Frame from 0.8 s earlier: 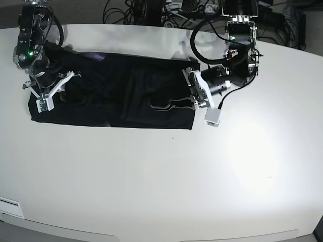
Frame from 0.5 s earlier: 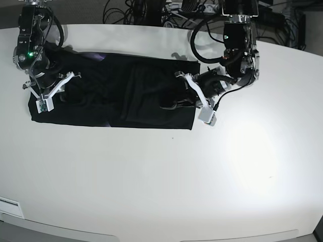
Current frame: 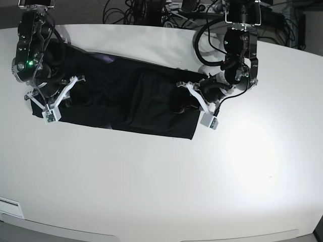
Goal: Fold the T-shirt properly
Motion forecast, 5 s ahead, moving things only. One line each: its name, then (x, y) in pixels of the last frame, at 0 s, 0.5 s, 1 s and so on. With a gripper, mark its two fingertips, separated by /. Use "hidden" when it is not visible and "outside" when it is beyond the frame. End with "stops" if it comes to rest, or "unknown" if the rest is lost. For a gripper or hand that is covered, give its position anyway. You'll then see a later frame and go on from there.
black printed T-shirt: (114, 93) (141, 99) (143, 100) (144, 100) (143, 100) (101, 101) (102, 105) (119, 107) (138, 105) (159, 103) (165, 103)
robot's left gripper: (174, 105)/(174, 105) (210, 111)/(209, 111) (210, 109)/(209, 109) (209, 108)/(209, 108) (204, 105)/(203, 105) (195, 115)/(193, 113) (199, 115)/(197, 114) (199, 106)/(197, 104) (199, 106)/(197, 104) (200, 119)/(198, 117) (228, 131)/(228, 131)
robot's right gripper: (74, 107)/(68, 109) (39, 120)/(32, 119) (60, 97)/(50, 93) (91, 88)/(83, 87) (100, 94)/(98, 94) (55, 102)/(52, 103) (55, 123)/(52, 124) (109, 122)/(106, 122) (130, 116)/(127, 117) (204, 85)/(191, 107) (187, 131)/(187, 131)

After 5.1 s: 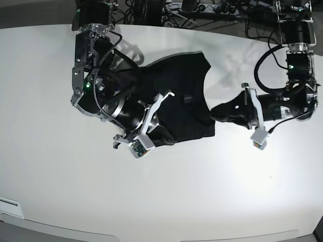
black printed T-shirt: (166, 102) (164, 103) (163, 105) (160, 111) (159, 116) stops
robot's left gripper: (213, 118)/(213, 118) (164, 77)/(164, 76) (171, 76)/(170, 76) (190, 120)/(190, 120) (191, 140)/(191, 139) (198, 139)/(198, 139) (226, 99)/(226, 99) (234, 31)/(234, 31) outside (227, 1)/(226, 1) (205, 17)/(205, 17)
robot's right gripper: (178, 140)/(177, 141) (137, 154)/(137, 155) (134, 130)/(134, 131) (129, 77)/(129, 78) (124, 86)/(124, 86) (107, 98)/(106, 98) (67, 70)/(66, 70) (61, 23)/(60, 23) outside outside (113, 9)/(113, 10)

